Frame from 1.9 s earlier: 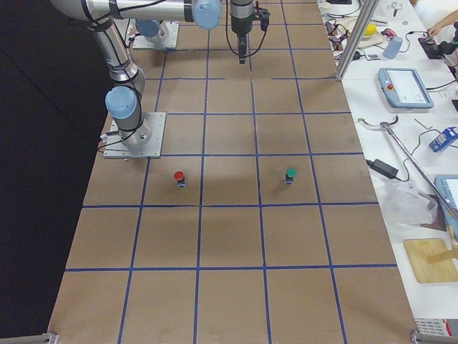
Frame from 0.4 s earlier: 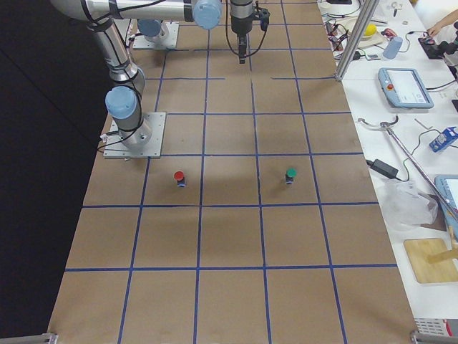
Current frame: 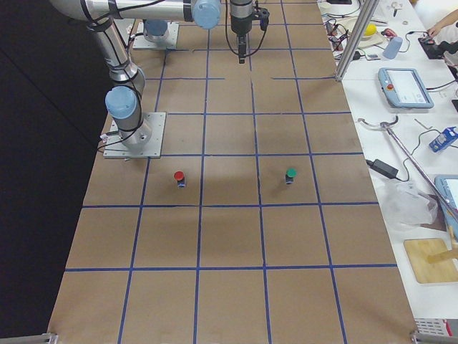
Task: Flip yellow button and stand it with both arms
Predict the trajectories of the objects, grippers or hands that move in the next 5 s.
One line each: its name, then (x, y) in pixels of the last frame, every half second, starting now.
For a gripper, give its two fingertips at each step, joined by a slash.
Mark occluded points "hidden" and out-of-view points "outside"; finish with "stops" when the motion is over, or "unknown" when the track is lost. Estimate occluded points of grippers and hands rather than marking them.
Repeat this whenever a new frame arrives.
robot's left gripper: outside outside outside/(234, 2) (232, 1)/(233, 8) (230, 5)/(231, 11) (230, 6)/(231, 11) (229, 8)/(230, 11) (228, 4)/(229, 7) (232, 1)/(234, 2) (238, 7)/(242, 5) (247, 12)/(254, 8)
robot's right gripper: (241, 48)/(242, 63) (241, 48)/(242, 63) (242, 49)/(242, 63) (243, 48)/(244, 63) (243, 48)/(244, 63) (243, 48)/(244, 63) (243, 48)/(244, 63) (243, 49)/(244, 63) (247, 51)/(247, 67) (254, 53)/(251, 73) (266, 43)/(256, 66)

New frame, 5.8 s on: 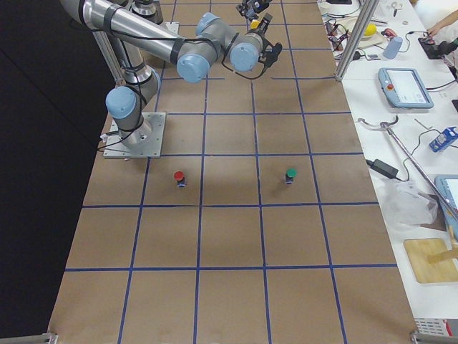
yellow button: (255, 23) hidden hidden hidden hidden hidden hidden hidden (236, 170) (232, 173) (227, 176)
robot's left gripper: (247, 17)/(255, 12) (246, 17)/(254, 12) (246, 17)/(254, 12) (246, 16)/(254, 11) (241, 14)/(257, 3) (238, 12)/(253, 3) (238, 5)/(247, 7) outside outside outside outside
robot's right gripper: (267, 21)/(255, 41) (264, 20)/(253, 39) (259, 18)/(252, 32) (258, 20)/(252, 28) (258, 18)/(253, 27) (260, 43)/(256, 52) (245, 85)/(243, 94) (235, 129)/(234, 137) (240, 161)/(240, 169) (238, 173)/(239, 181) (236, 173)/(236, 181)

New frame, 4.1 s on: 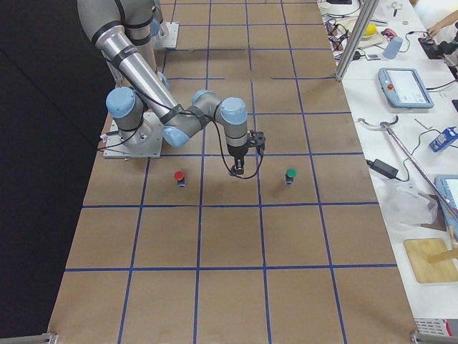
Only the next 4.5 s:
yellow button: (236, 170) (231, 173) (226, 176) stops
robot's right gripper: (240, 165)/(241, 173) (237, 174)/(238, 181) (236, 172)/(236, 181) (236, 157)/(238, 175) (250, 121)/(254, 141) (258, 76)/(261, 93) (252, 47)/(252, 63) stops

